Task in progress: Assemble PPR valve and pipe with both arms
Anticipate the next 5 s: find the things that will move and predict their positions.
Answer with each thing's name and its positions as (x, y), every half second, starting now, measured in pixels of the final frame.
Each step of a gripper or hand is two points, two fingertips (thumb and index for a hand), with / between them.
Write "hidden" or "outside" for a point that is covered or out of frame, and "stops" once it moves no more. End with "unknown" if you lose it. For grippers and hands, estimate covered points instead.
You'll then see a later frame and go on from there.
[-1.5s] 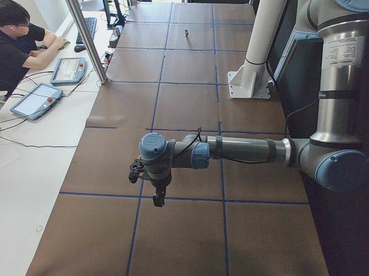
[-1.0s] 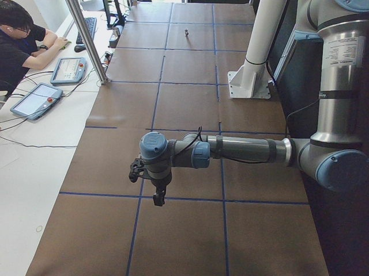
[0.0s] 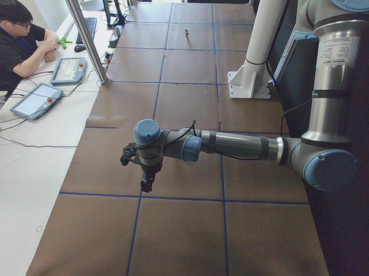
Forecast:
white PPR pipe fitting with brass ring: hidden hidden (174, 147) (174, 147) (174, 147) (174, 147) (173, 146) (173, 142) (169, 128) (169, 110) (172, 90)
robot's left gripper: (150, 189)/(158, 171) (154, 172)/(159, 155) (166, 150)/(168, 135) (173, 146)/(174, 131) (174, 149)/(175, 135) (174, 149)/(175, 137) (174, 148)/(175, 141) (174, 144)/(174, 137) (170, 131)/(171, 124) (169, 102)/(170, 96) (175, 82)/(175, 76)

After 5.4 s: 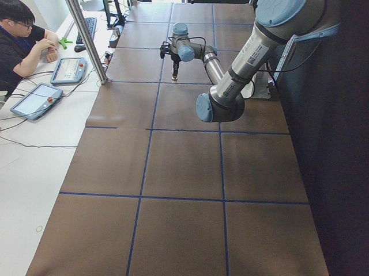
white PPR pipe fitting with brass ring: (175, 75) (179, 76) (181, 77) stops
hand on the left: (49, 57)/(48, 62) (49, 57)/(48, 62) (48, 57)/(48, 61) (48, 57)/(47, 61) (48, 57)/(47, 61) (48, 57)/(47, 61) (45, 55)/(44, 59) (33, 46)/(32, 52) (20, 37)/(21, 45) (15, 35)/(15, 42) (14, 37)/(12, 42)
hand on the right: (52, 41)/(56, 47) (53, 42)/(57, 48) (53, 43)/(57, 48) (54, 44)/(57, 49) (54, 45)/(58, 51) (54, 45)/(58, 50) (54, 45)/(58, 50) (55, 46)/(59, 51) stops
robot's left gripper: (175, 76)/(176, 71) (180, 77)/(181, 72) (183, 77)/(183, 73) (183, 79)/(184, 72) (182, 79)/(183, 69) (177, 85)/(179, 74) (159, 108)/(165, 98) (147, 155)/(156, 140) (163, 192)/(168, 171) stops
robot's right gripper: (192, 6)/(190, 2) (192, 6)/(190, 2) (192, 6)/(190, 2) (192, 6)/(190, 2) (192, 6)/(189, 2) (191, 5)/(189, 1) (189, 5)/(186, 1) (187, 7)/(184, 3) (183, 11)/(181, 7) (183, 26)/(181, 21) (186, 32)/(184, 27)

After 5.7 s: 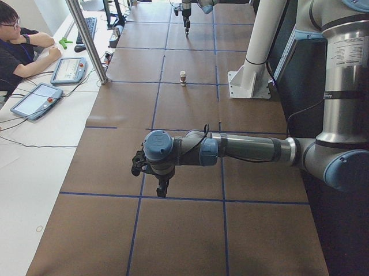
small metal valve: (186, 33) (183, 33) (180, 32) (178, 36) (178, 46) (178, 56) (181, 61) (184, 67) stops
robot's right gripper: (188, 34)/(186, 29) (187, 33)/(186, 32) (183, 33)/(183, 31) (174, 36)/(174, 35) (173, 46)/(174, 44) (180, 57)/(181, 55) (184, 65)/(184, 62) (184, 68)/(185, 66) stops

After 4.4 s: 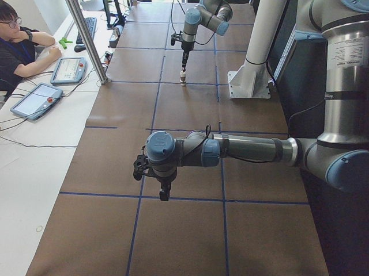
robot's right gripper: (184, 69)/(185, 67) (184, 69)/(185, 67) (184, 69)/(185, 67) (184, 70)/(185, 67) (185, 70)/(185, 68) (185, 71)/(185, 69) (185, 71)/(185, 69) (185, 72)/(185, 69) (185, 73)/(186, 65) (184, 72)/(186, 64) (174, 61)/(176, 53)

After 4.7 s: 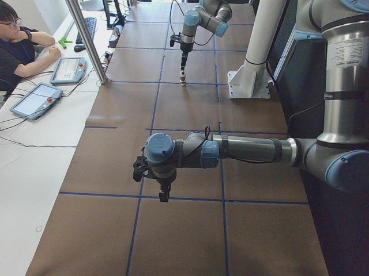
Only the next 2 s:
robot's left gripper: (167, 197)/(170, 176) (167, 198)/(171, 177) (167, 200)/(170, 179) (167, 203)/(171, 182) (173, 208)/(176, 186)
robot's right gripper: (182, 69)/(183, 61) (169, 54)/(170, 46) (163, 30)/(161, 23) (176, 9)/(173, 4) (188, 3)/outside

